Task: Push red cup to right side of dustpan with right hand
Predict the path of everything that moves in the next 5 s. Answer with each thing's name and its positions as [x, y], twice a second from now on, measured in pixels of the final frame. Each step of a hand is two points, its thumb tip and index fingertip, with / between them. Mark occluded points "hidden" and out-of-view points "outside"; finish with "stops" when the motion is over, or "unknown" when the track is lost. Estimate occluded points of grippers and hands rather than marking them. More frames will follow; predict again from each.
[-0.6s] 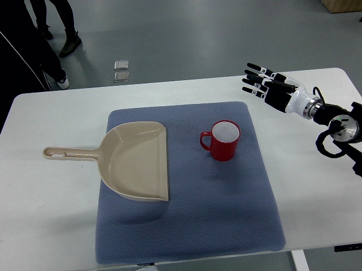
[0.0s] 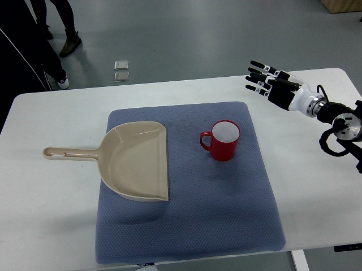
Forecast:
red cup: [223, 141] [223, 141] [223, 141] [223, 141] [223, 141] [223, 141] [223, 141] [221, 142] [214, 147] [205, 150] [196, 155]
right robot hand: [250, 75]/[251, 63] [263, 78]/[265, 60] [277, 91]/[276, 65] [277, 119]/[270, 89] [256, 140]/[248, 110] [244, 143]/[237, 113] [232, 147]/[226, 116] [220, 153]/[214, 121] [209, 158]/[203, 126] [198, 159]/[192, 127] [189, 163]/[183, 131]

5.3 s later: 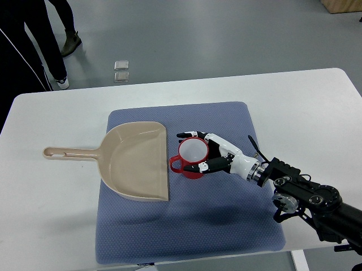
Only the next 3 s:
right robot hand: [184, 168]/[177, 135] [187, 166]/[179, 134] [189, 165]/[181, 132] [218, 138]/[209, 107] [230, 122]/[227, 99] [235, 104]/[233, 89] [237, 93]/[235, 82]

